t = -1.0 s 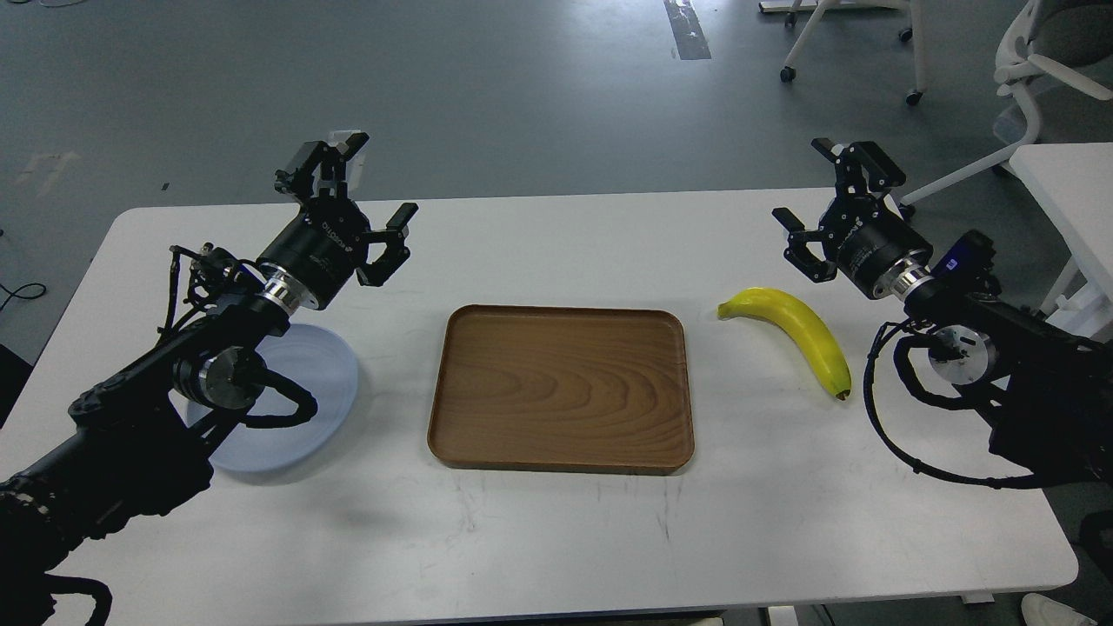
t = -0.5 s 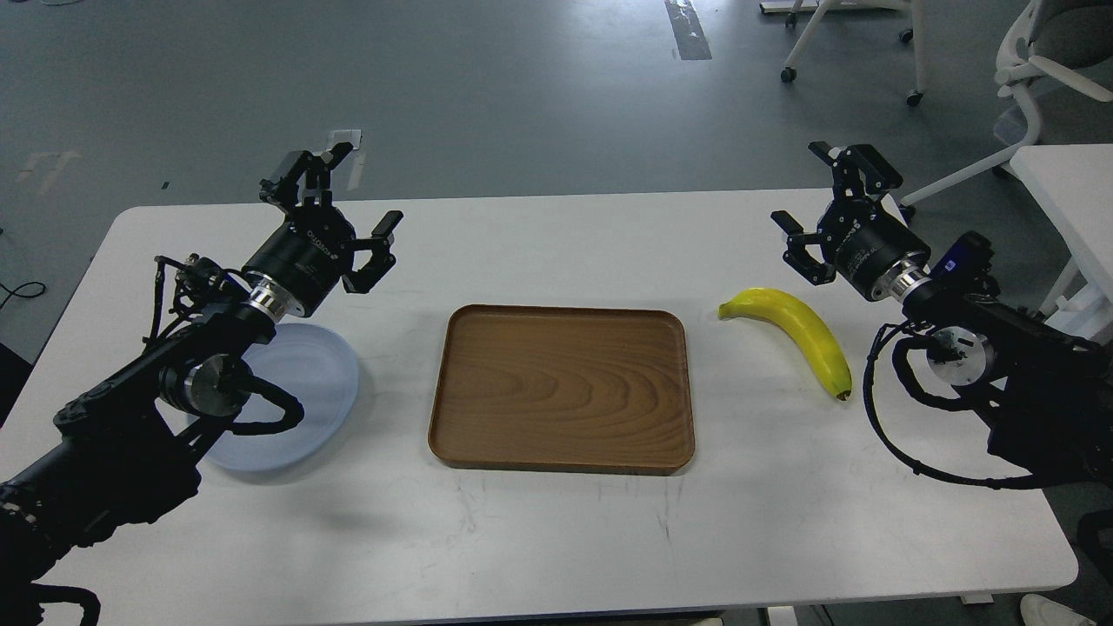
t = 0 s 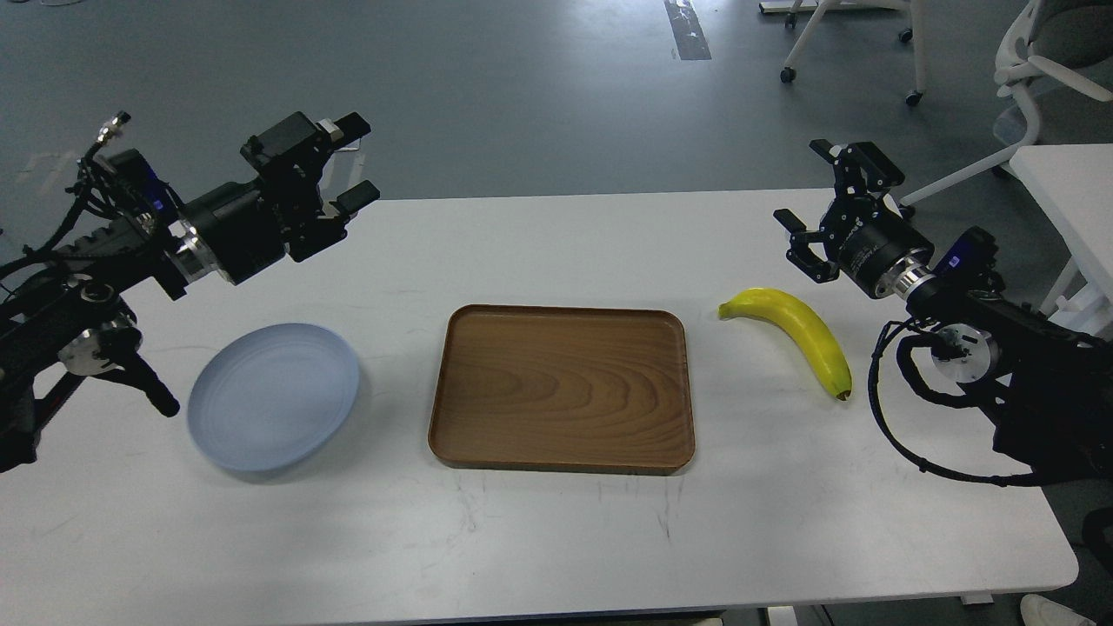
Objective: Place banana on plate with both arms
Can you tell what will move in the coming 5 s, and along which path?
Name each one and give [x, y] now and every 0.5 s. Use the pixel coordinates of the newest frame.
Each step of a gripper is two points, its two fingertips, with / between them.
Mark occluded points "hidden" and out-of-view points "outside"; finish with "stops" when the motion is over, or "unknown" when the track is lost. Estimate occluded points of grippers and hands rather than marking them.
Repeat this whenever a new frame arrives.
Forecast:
light blue plate: [275, 398] [275, 398] [275, 398] [275, 398] [276, 397] [292, 383] [367, 343] [449, 357] [532, 372] [565, 377] [569, 382]
robot's left gripper: [357, 115]/[373, 178] [320, 318]/[269, 305] [231, 373]/[172, 366] [219, 391]/[174, 390] [218, 396]/[206, 396] [225, 380]/[225, 380] [308, 281]/[308, 281] [462, 282]/[462, 282] [509, 324]/[509, 324] [533, 330]/[508, 322] [551, 298]/[499, 290]
robot's right gripper: [821, 141]/[784, 205] [815, 150]/[781, 214] [812, 150]/[779, 214] [812, 152]/[779, 216] [811, 154]/[779, 218] [809, 155]/[777, 219] [808, 157]/[777, 221] [827, 142]/[795, 207] [870, 126]/[835, 193] [875, 130]/[839, 196] [885, 132]/[851, 199]

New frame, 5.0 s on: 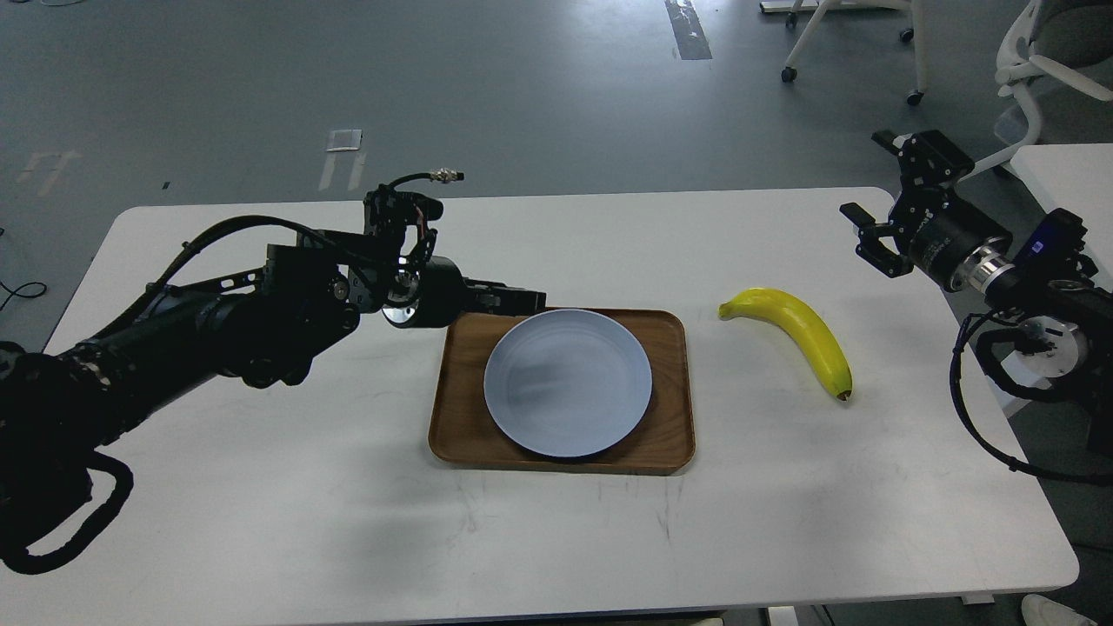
yellow banana: [796, 332] [796, 332] [796, 332] [796, 332] [796, 332] [816, 303] [737, 274] [629, 331] [581, 357] [574, 369] [574, 369]
robot's left gripper: [552, 291]/[500, 285] [422, 21]/[434, 96] [375, 24]/[404, 102] [376, 32]/[405, 108] [375, 33]/[404, 109] [376, 33]/[405, 109] [372, 32]/[401, 109] [368, 30]/[399, 106] [367, 30]/[398, 106] [359, 27]/[390, 104] [361, 57]/[395, 130]
robot's right gripper: [885, 134]/[852, 201] [827, 174]/[858, 215] [778, 304]/[834, 300] [778, 327]/[834, 317] [784, 342]/[810, 337] [818, 322]/[826, 321] [747, 281]/[754, 279] [636, 341]/[643, 338] [584, 369]/[607, 358] [578, 370]/[625, 345] [706, 118]/[725, 171]

